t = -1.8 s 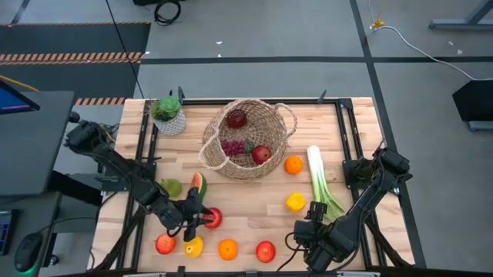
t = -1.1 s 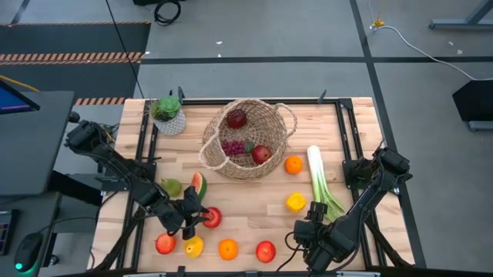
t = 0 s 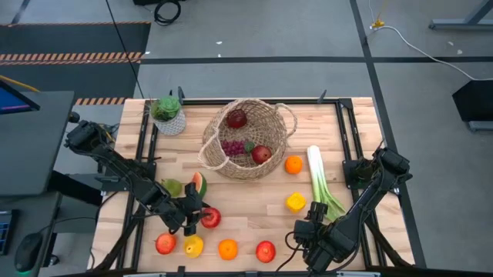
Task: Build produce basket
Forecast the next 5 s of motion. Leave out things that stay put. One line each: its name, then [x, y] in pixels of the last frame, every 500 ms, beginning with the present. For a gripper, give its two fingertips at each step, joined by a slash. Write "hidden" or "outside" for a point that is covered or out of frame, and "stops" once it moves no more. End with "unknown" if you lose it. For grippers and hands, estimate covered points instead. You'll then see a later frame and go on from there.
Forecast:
red pomegranate: [210, 218] [210, 218] [211, 218] [211, 219] [217, 215] [232, 196] [246, 172] [246, 150] [246, 151] [246, 152] [243, 158]
robot's left gripper: [210, 207]/[210, 214] [210, 207]/[210, 214] [213, 210]/[214, 217] [213, 212]/[213, 217] [217, 213]/[217, 213] [240, 192]/[240, 192] [249, 172]/[249, 172] [250, 148]/[250, 148] [251, 147]/[251, 148] [250, 145]/[251, 148] [248, 148]/[249, 155]

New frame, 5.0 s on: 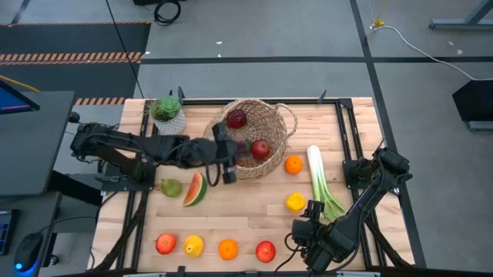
yellow lemon: [193, 246] [193, 246] [193, 246] [193, 246] [193, 246] [193, 246] [193, 246] [193, 246] [201, 243] [220, 235] [246, 191]
robot's left gripper: [248, 148]/[249, 155] [225, 199]/[224, 206] [202, 228]/[201, 236] [202, 240]/[202, 247] [194, 247]/[195, 258] [193, 240]/[194, 252] [189, 245]/[190, 254] [191, 248]/[191, 249] [198, 248]/[198, 249] [219, 241]/[219, 242] [244, 198]/[244, 199]

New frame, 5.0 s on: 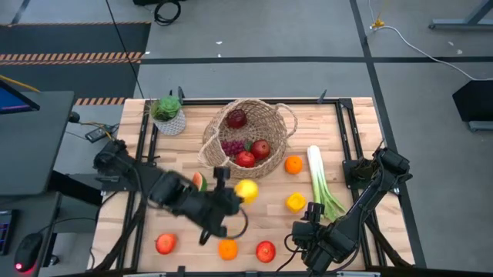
yellow lemon: [246, 191] [246, 175] [246, 159] [244, 161] stops
robot's left gripper: [244, 198]/[244, 199] [250, 148]/[251, 149] [243, 139]/[244, 146] [239, 172]/[240, 180] [211, 216]/[211, 224] [182, 215]/[185, 223] [164, 187]/[167, 193] [160, 177]/[165, 182] stops

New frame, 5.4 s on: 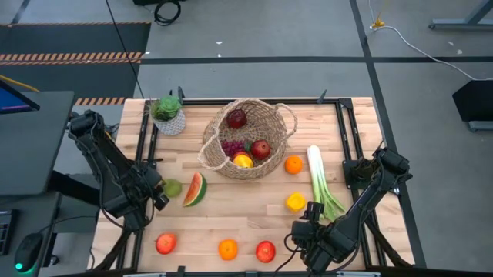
green pear: [171, 188] [173, 186] [184, 194] [205, 201] [234, 170] [249, 148] [255, 139] [248, 139] [235, 139] [222, 138] [222, 138]
robot's left gripper: [160, 178]/[165, 183] [166, 181]/[166, 181] [173, 187]/[173, 187] [193, 202]/[193, 202] [223, 166]/[223, 166] [242, 138]/[243, 138] [246, 137]/[246, 138] [243, 133]/[245, 137] [245, 136]/[249, 145] [237, 182]/[238, 193] [199, 201]/[201, 209]

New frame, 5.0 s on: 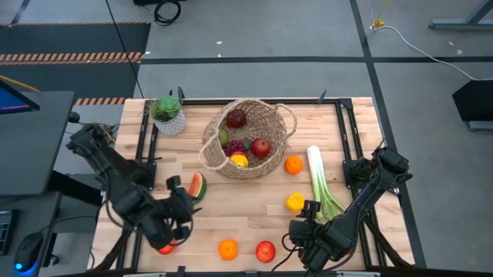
robot's left gripper: [199, 201]/[201, 209] [187, 205]/[190, 214] [171, 231]/[174, 240] [163, 243]/[166, 252] [162, 243]/[165, 252] [160, 240]/[163, 254] [157, 237]/[161, 256] [156, 233]/[161, 252] [159, 229]/[165, 247] [161, 227]/[167, 245] [157, 230]/[163, 248]
robot's right gripper: [296, 232]/[297, 217] [295, 232]/[297, 217] [295, 233]/[297, 218] [295, 233]/[297, 218] [295, 233]/[296, 218] [295, 234]/[297, 218] [295, 234]/[297, 218] [295, 234]/[296, 219] [294, 234]/[296, 219] [265, 239]/[265, 223] [245, 240]/[243, 225]

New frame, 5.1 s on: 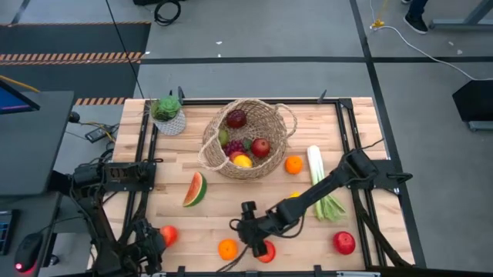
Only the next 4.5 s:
yellow lemon: [243, 163] [248, 163] [254, 162] stops
red-orange apple: [167, 236] [171, 231] [176, 226] [182, 223] [190, 223] [200, 223] [208, 222] [213, 222] [217, 222] [221, 221]
robot's left gripper: [158, 230]/[163, 248] [162, 223]/[167, 241] [167, 218]/[172, 236] [173, 215]/[178, 232] [182, 216]/[187, 233] [193, 215]/[197, 233] [202, 214]/[205, 231] [208, 211]/[211, 227] [210, 208]/[214, 224] [219, 211]/[223, 227]
robot's right gripper: [241, 240]/[238, 225] [226, 239]/[222, 224] [225, 235]/[221, 220] [221, 229]/[218, 214] [226, 227]/[223, 213] [222, 224]/[220, 210] [223, 231]/[221, 217] [221, 227]/[220, 213] [220, 222]/[219, 208] [224, 223]/[223, 210]

